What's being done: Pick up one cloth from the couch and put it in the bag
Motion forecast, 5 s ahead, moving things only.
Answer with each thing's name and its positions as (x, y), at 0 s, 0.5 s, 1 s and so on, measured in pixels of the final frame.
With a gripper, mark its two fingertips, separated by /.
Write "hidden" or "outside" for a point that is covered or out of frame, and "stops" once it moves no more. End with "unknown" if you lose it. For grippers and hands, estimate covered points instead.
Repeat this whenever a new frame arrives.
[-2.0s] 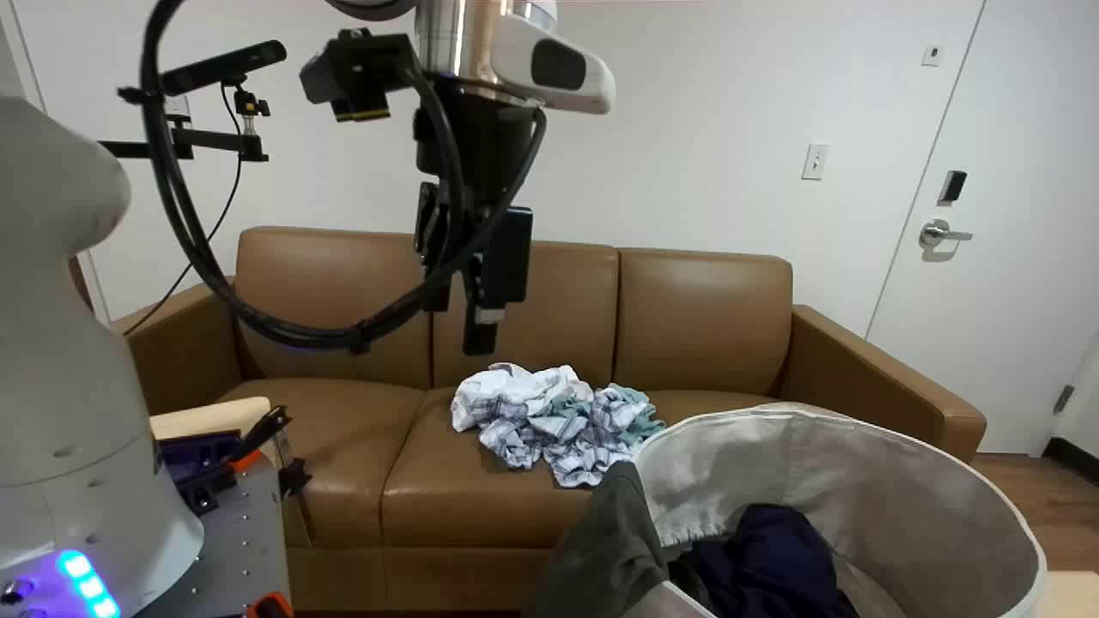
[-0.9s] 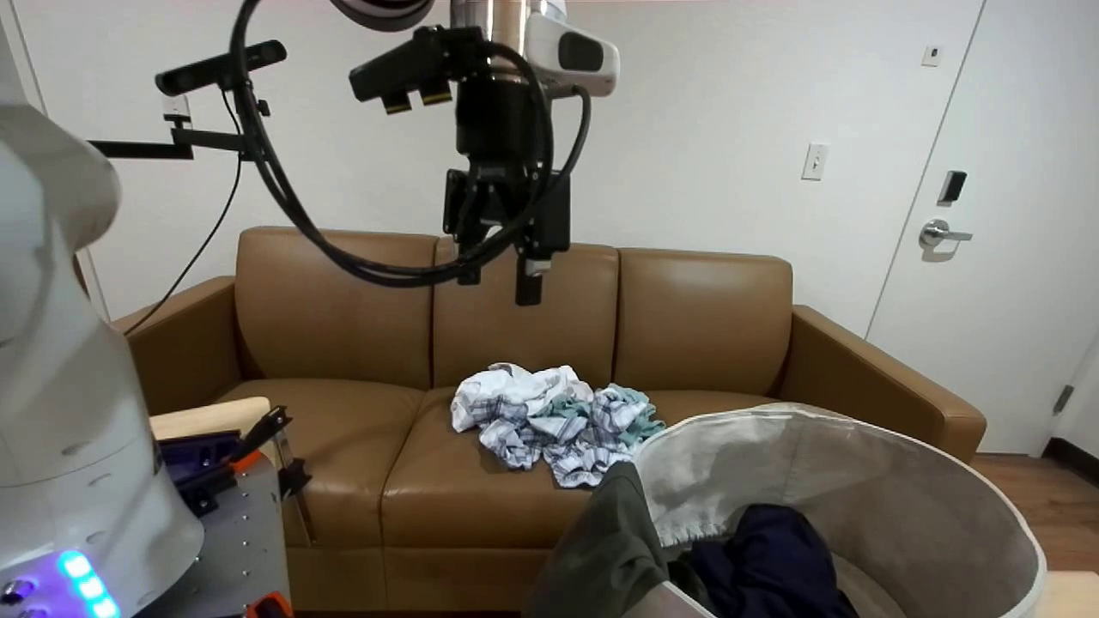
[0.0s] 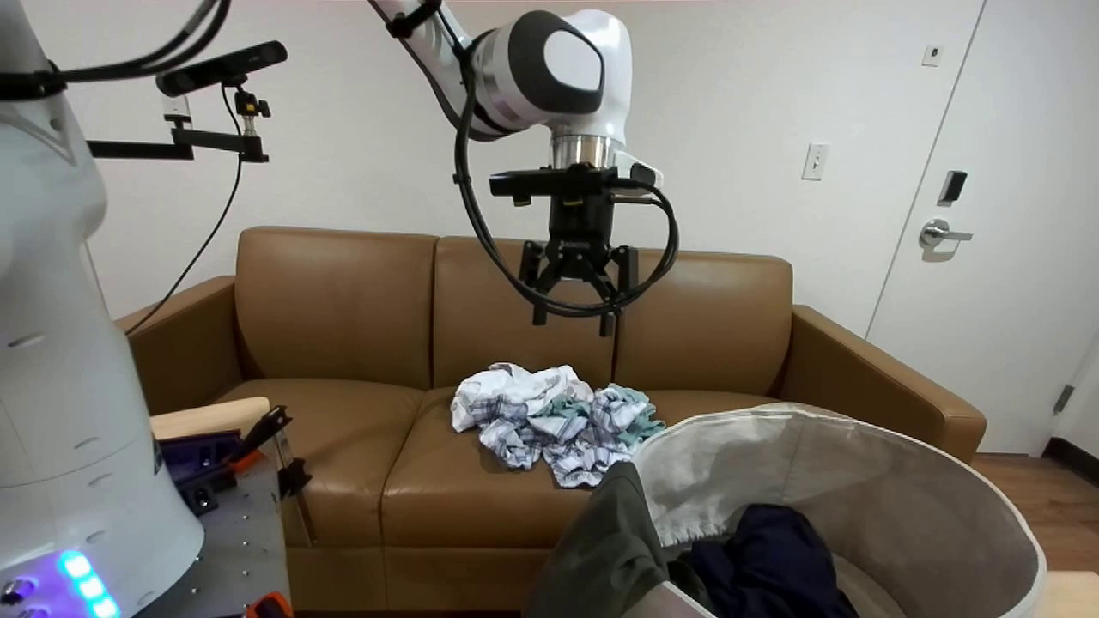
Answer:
gripper: (604, 336)/(543, 326) (612, 318)/(553, 313) (587, 295)/(538, 295) (594, 298)/(546, 297) (589, 324)/(550, 322) (579, 347)/(542, 343) (563, 360)/(527, 356) (554, 387)/(519, 384) (562, 400)/(527, 402) (567, 389)/(532, 395) (573, 386)/(540, 395)

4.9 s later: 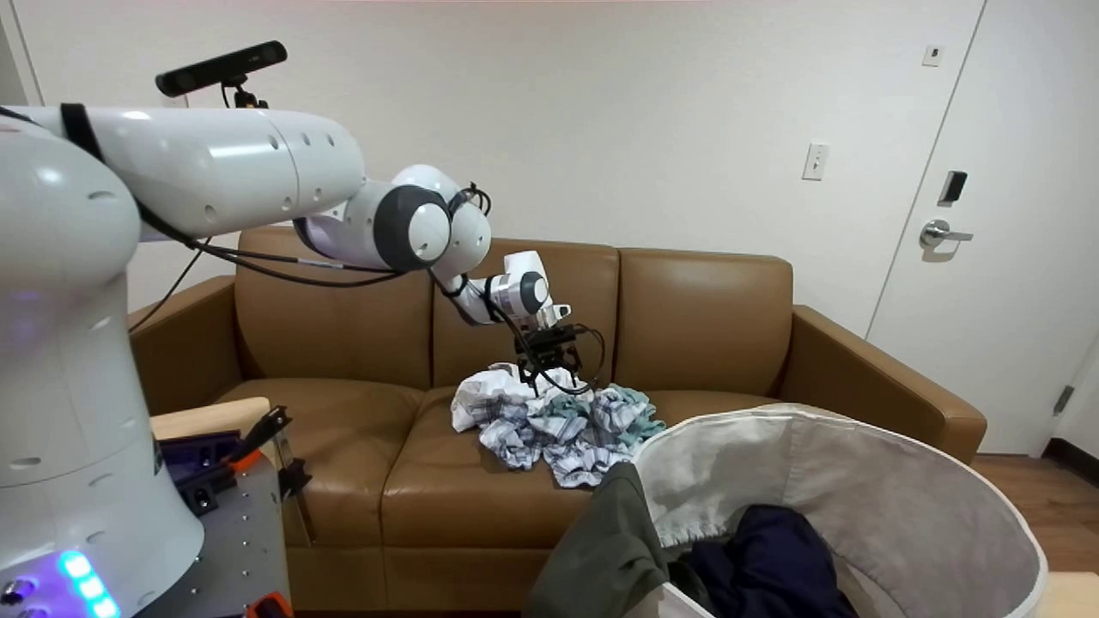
gripper: (574, 386)/(540, 395) (566, 397)/(532, 405) (558, 413)/(525, 421) (548, 429)/(517, 435) (541, 436)/(526, 439) (535, 432)/(533, 433) (534, 422)/(526, 423) (504, 426)/(479, 426) (514, 437)/(479, 441) (529, 430)/(496, 440) (529, 434)/(508, 441)

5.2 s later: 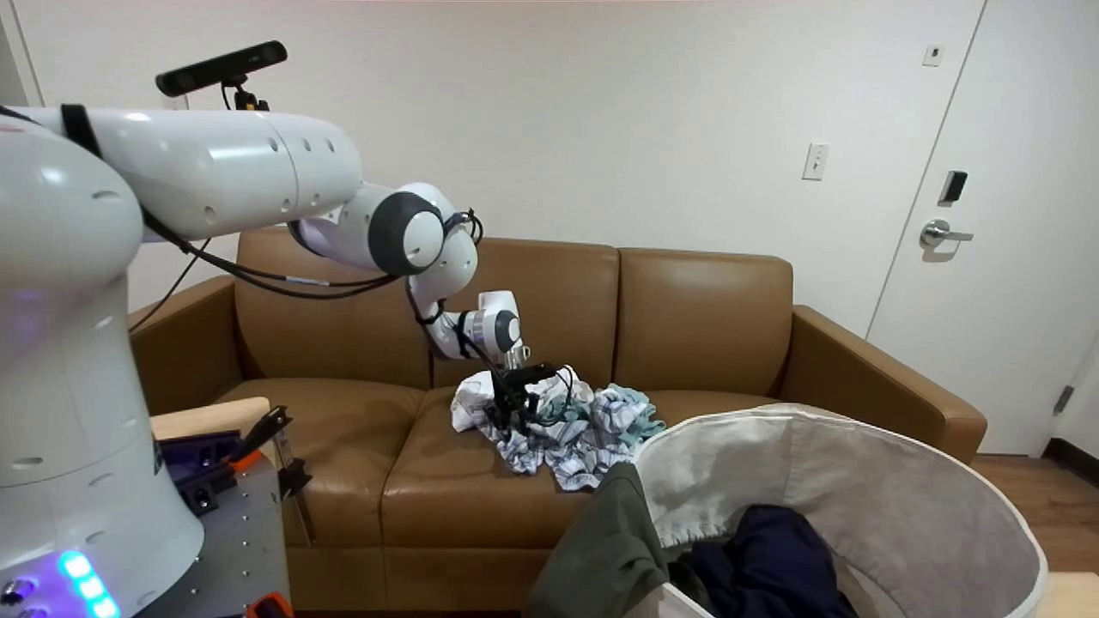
blue and white plaid pants: (575, 438) (577, 437) (584, 432) (584, 425) (591, 421) (598, 413) (610, 408) (643, 386) (681, 369) (719, 355) (705, 347)
teal cloth: (596, 422) (596, 422) (602, 420) (605, 419) (610, 419) (616, 419) (621, 417) (672, 409) hidden hidden hidden
gripper: (525, 437)/(511, 442) (524, 433)/(521, 435) (560, 403)/(557, 403) (564, 388)/(561, 389) (596, 361)/(593, 362) (616, 325)/(612, 327) (630, 321)/(627, 322) (673, 280)/(670, 282) (680, 276)/(677, 277) (743, 192)/(739, 193) (730, 183)/(727, 184)

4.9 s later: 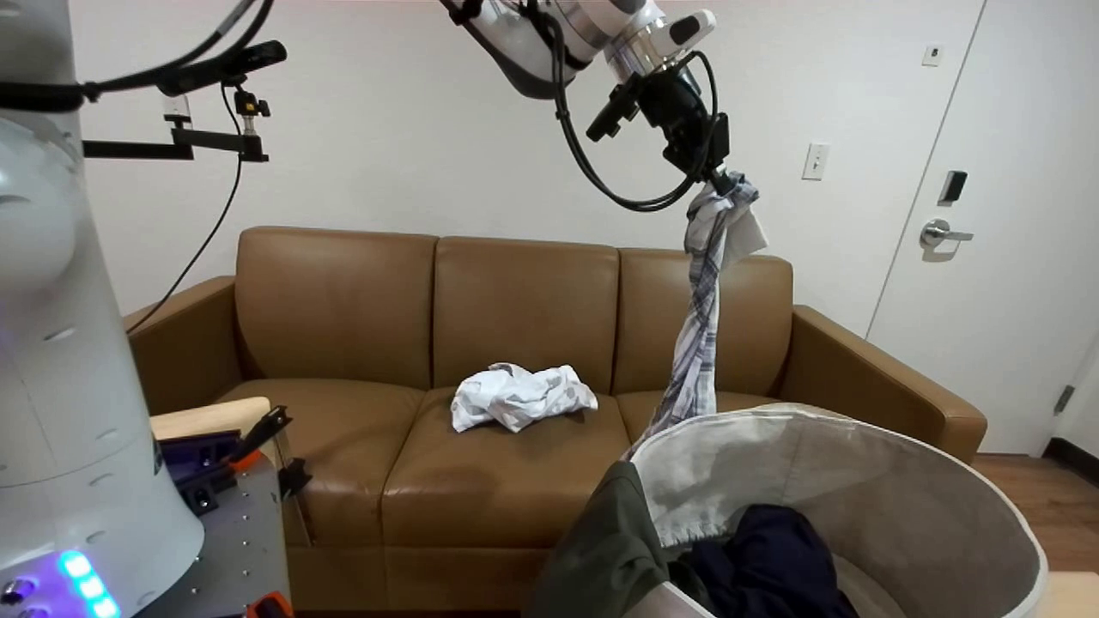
blue and white plaid pants: (701, 354) (728, 307) (695, 283) (710, 225) (756, 232) (742, 418) (673, 460) (656, 508) stops
gripper: (727, 192)/(724, 193) (773, 31)/(770, 33) outside outside outside (816, 102)/(817, 104) (698, 191)/(698, 191) (688, 191)/(687, 192) (632, 266)/(633, 267) (572, 310)/(571, 326) (562, 314)/(563, 333)

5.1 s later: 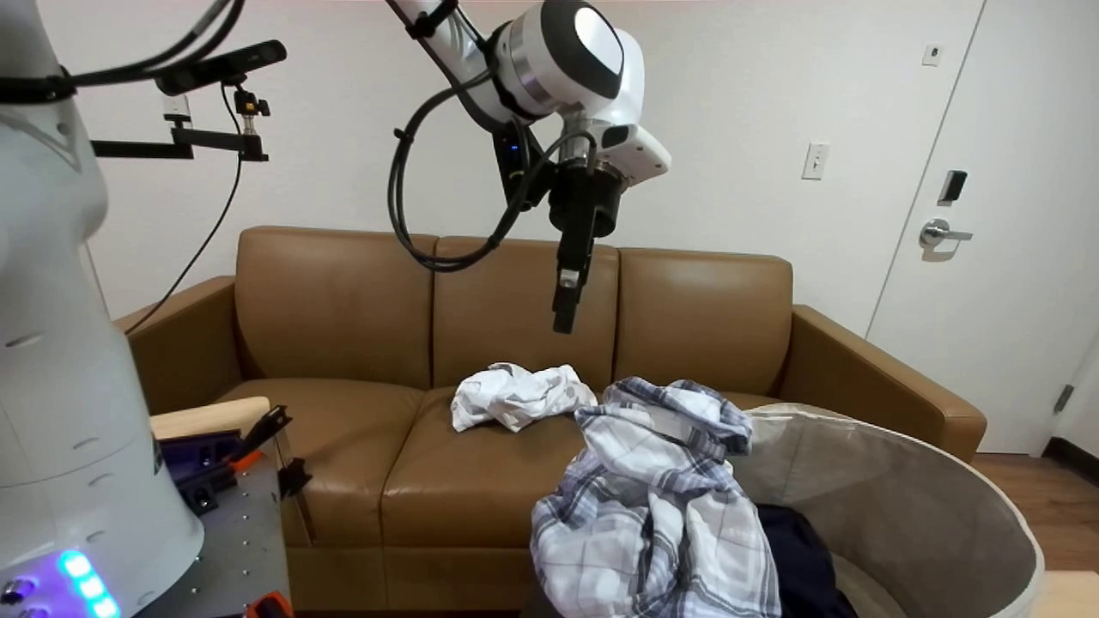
blue and white plaid pants: (656, 510) (656, 510) (656, 511) (658, 513) (664, 512) (681, 512) (680, 534) stops
gripper: (564, 314)/(564, 333) (586, 372)/(562, 393) (630, 415)/(590, 449) (647, 430)/(616, 459) (653, 429)/(643, 437) (723, 397)/(719, 399) (690, 462)/(681, 461) (679, 451)/(647, 451) (686, 415)/(637, 420) (639, 370)/(590, 396) (623, 380)/(573, 407)

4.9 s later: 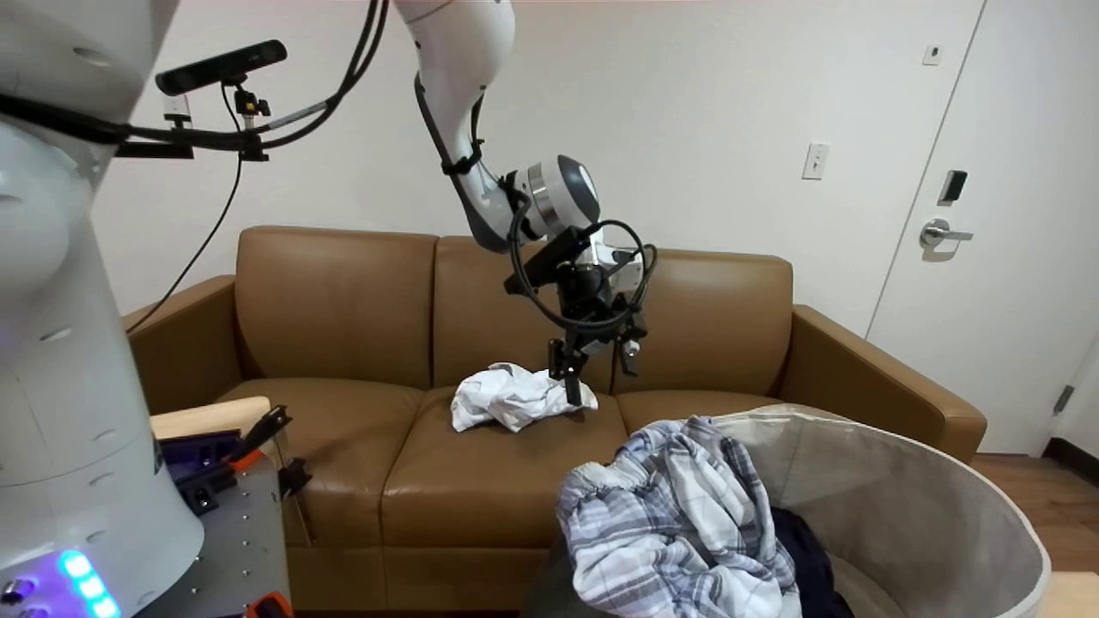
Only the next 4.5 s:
blue and white plaid pants: (677, 527) (677, 527) (677, 527) (677, 527) (677, 527) (677, 527) (680, 528) (684, 529) (695, 527) (699, 507)
gripper: (630, 375)/(580, 403) (615, 386)/(566, 412) (621, 416)/(567, 440) (626, 423)/(572, 449) (668, 438)/(617, 471) (672, 467)/(637, 490) (662, 475)/(652, 481) (684, 464)/(680, 465) (704, 418)/(699, 419) (717, 356)/(710, 357)

